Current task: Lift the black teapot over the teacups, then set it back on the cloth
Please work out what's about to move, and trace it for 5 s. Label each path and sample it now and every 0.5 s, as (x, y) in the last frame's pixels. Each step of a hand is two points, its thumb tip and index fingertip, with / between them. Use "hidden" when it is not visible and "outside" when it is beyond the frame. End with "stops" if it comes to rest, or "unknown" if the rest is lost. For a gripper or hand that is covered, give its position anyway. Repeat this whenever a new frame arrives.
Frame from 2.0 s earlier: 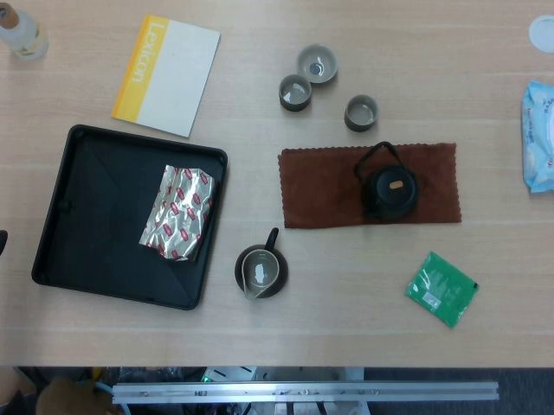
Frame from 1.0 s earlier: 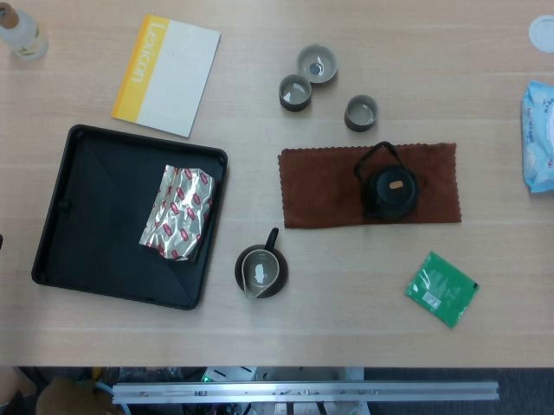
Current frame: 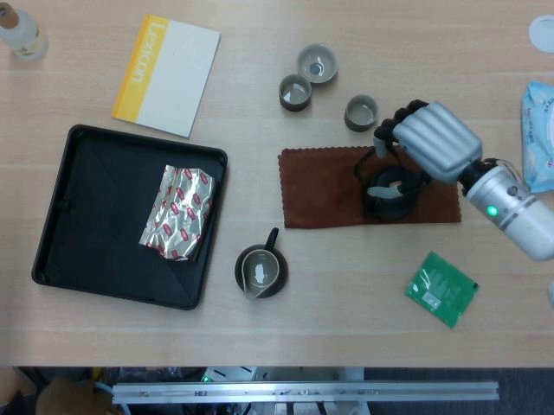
black teapot: (390, 188) (390, 188) (390, 188) (394, 189) (404, 192) (414, 194) (418, 195) (418, 194) (417, 193) (410, 188) (410, 178)
right robot hand: (370, 191)/(381, 155) (340, 185)/(356, 151) (329, 190)/(346, 158) (335, 197)/(351, 165) (350, 203)/(367, 172) (368, 203)/(387, 172) (381, 203)/(398, 170) (383, 204)/(402, 171) (382, 203)/(403, 173) (377, 200)/(403, 170) (380, 177)/(405, 161)

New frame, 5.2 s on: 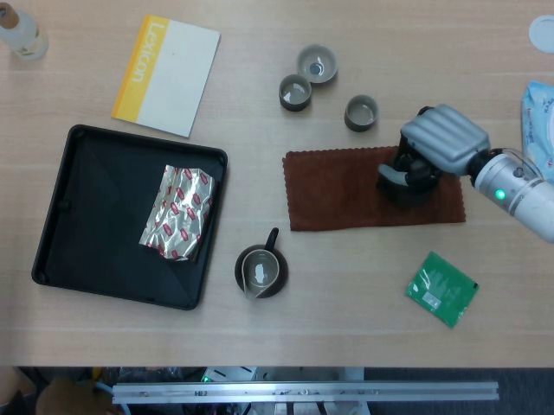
black teapot: (409, 175) (411, 162) (417, 150) (428, 135) (440, 107) (425, 93) (410, 84) (402, 77) (399, 75) (402, 76) (409, 82)
right robot hand: (381, 169)/(406, 157) (388, 151)/(409, 147) (398, 133)/(414, 133) (406, 118)/(421, 116) (414, 94)/(429, 91) (396, 81)/(411, 78) (377, 76)/(394, 71) (366, 78)/(384, 69) (362, 80)/(380, 68) (366, 79)/(384, 68) (378, 76)/(395, 70)

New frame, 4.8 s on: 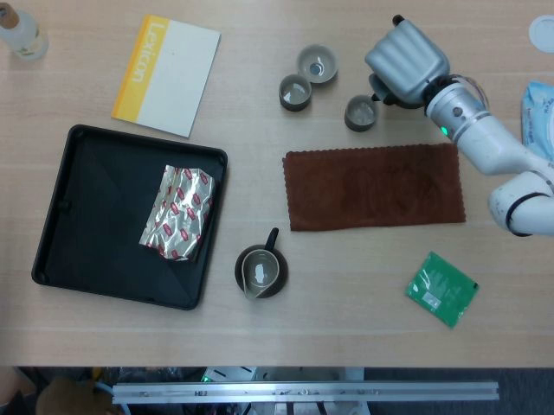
black teapot: (407, 80) (413, 86) (406, 121) (401, 162) (396, 184) stops
right robot hand: (373, 78)/(390, 69) (384, 73)/(401, 71) (383, 109)/(400, 106) (380, 155)/(396, 150) (376, 182)/(392, 176) (377, 188)/(393, 180) (381, 193)/(391, 176) (380, 188)/(379, 168) (389, 175)/(380, 150) (423, 150)/(403, 122) outside

